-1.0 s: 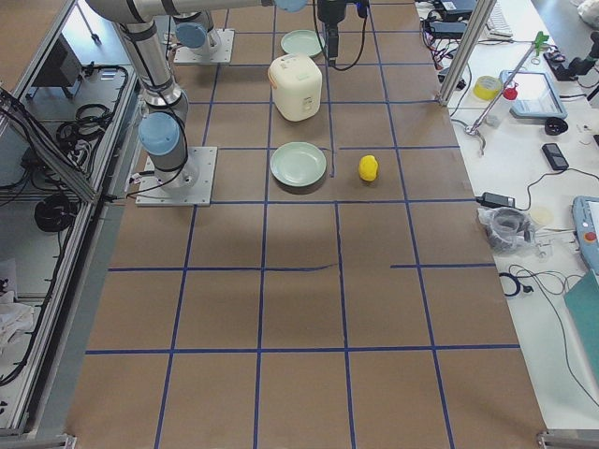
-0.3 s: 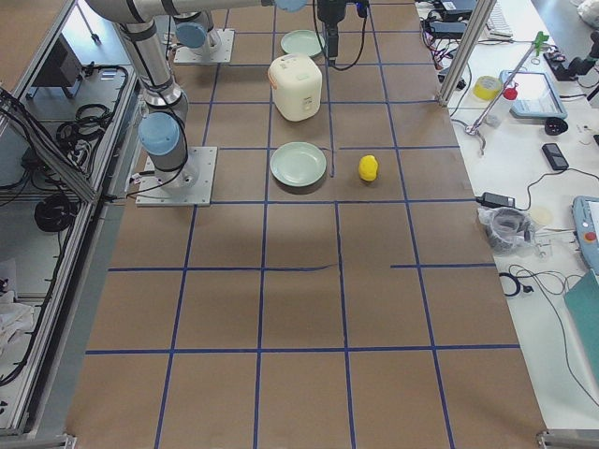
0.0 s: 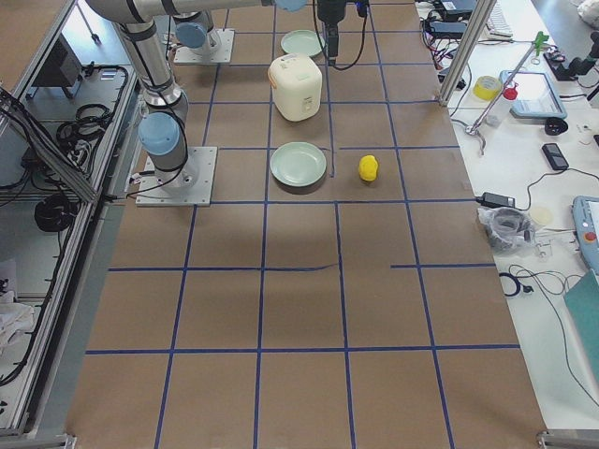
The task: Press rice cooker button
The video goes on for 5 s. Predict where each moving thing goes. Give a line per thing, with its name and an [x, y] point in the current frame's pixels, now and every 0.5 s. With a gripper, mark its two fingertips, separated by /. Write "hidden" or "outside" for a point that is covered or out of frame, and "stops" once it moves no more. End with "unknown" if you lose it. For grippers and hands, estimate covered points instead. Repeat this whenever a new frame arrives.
black robot gripper: [332, 65]/[332, 63] [332, 66]/[332, 64] [330, 67]/[330, 66] [325, 68]/[325, 66] [320, 68]/[320, 66] [314, 69]/[314, 67] [309, 70]/[309, 69] [306, 72]/[306, 70] [305, 74]/[305, 72] [307, 73]/[307, 71] [309, 70]/[309, 68]

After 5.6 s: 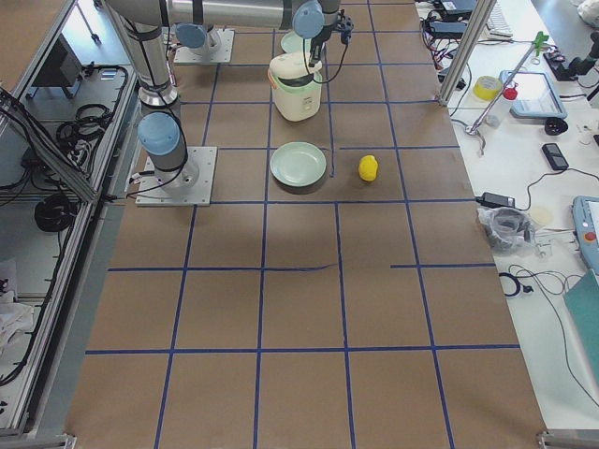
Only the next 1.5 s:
cream rice cooker with hinged lid: [296, 86] [294, 70] stops
black robot gripper: [312, 66]/[312, 65] [326, 67]/[326, 65] [332, 74]/[332, 72] [334, 78]/[334, 76]

